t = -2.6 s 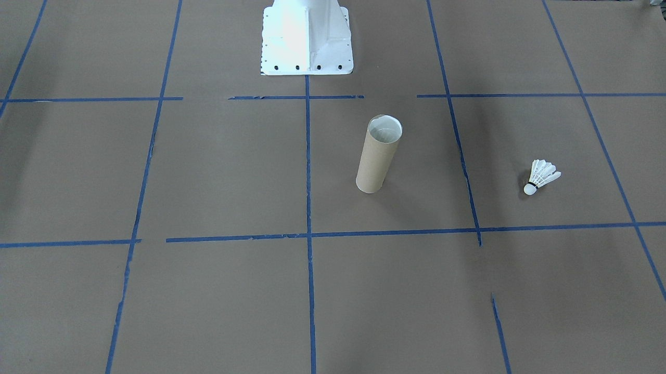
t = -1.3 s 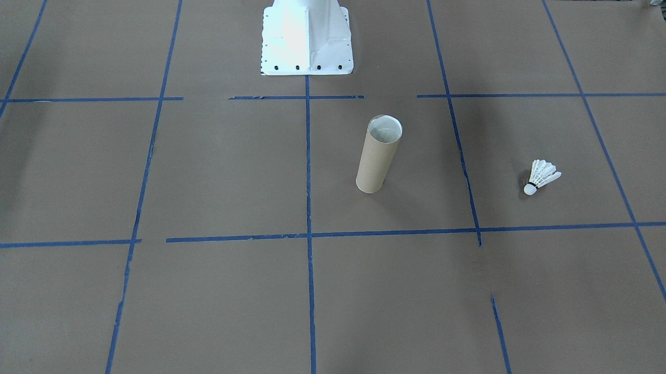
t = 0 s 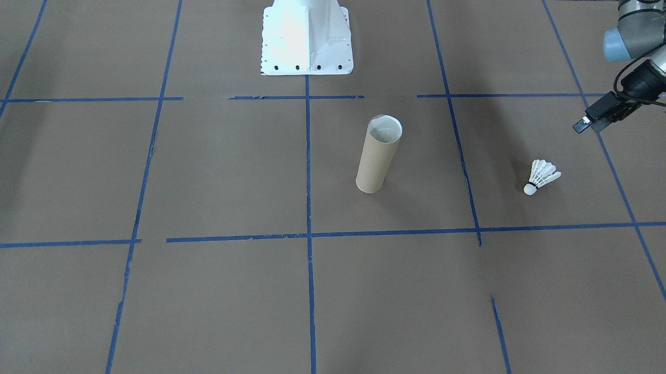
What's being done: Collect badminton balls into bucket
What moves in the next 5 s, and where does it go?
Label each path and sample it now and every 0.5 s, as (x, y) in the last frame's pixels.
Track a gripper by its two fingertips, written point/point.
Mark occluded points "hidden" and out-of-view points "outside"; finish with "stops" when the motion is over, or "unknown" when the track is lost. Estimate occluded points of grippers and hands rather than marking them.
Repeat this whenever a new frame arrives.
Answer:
white feather shuttlecock: (541, 176) (541, 176) (541, 176) (540, 175) (536, 174) (532, 172) (526, 154) (519, 136) (516, 117) (513, 98) (496, 83)
black two-finger gripper: (575, 128)/(580, 131) (562, 140)/(567, 142) (548, 152)/(554, 154) (537, 161)/(544, 163) (532, 165)/(536, 168) (526, 168)/(529, 171) (519, 150)/(523, 153) (513, 132)/(517, 135) (508, 113)/(512, 116) (503, 93)/(508, 96) (484, 78)/(489, 80)

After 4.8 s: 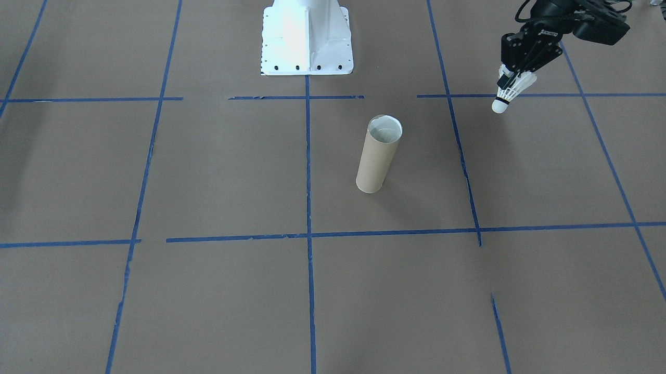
white feather shuttlecock: (512, 87) (475, 78) (438, 68) (418, 77) (406, 93) (400, 105) (401, 110) (394, 119) (387, 127) stops
black two-finger gripper: (501, 81)/(506, 84) (462, 74)/(468, 75) (423, 68)/(430, 66) (405, 75)/(411, 73) (396, 89)/(402, 87) (392, 100)/(397, 99) (393, 104)/(401, 103) (380, 96)/(401, 103) (367, 89)/(401, 104) (397, 103)/(445, 121) (459, 132)/(521, 149)

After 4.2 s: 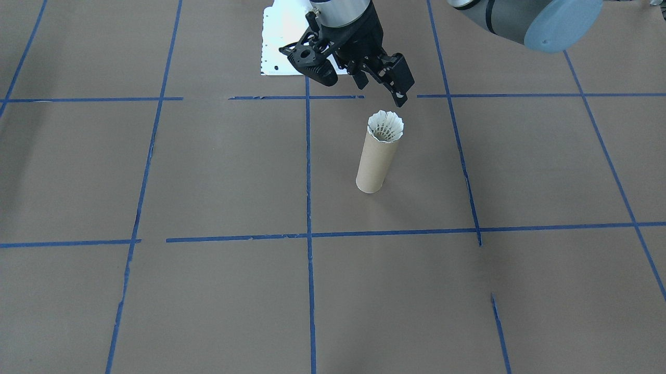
black two-finger gripper: (361, 86)/(401, 104) (423, 115)/(477, 133) (486, 139)/(548, 155) (554, 148)/(609, 161) outside outside outside outside outside outside outside

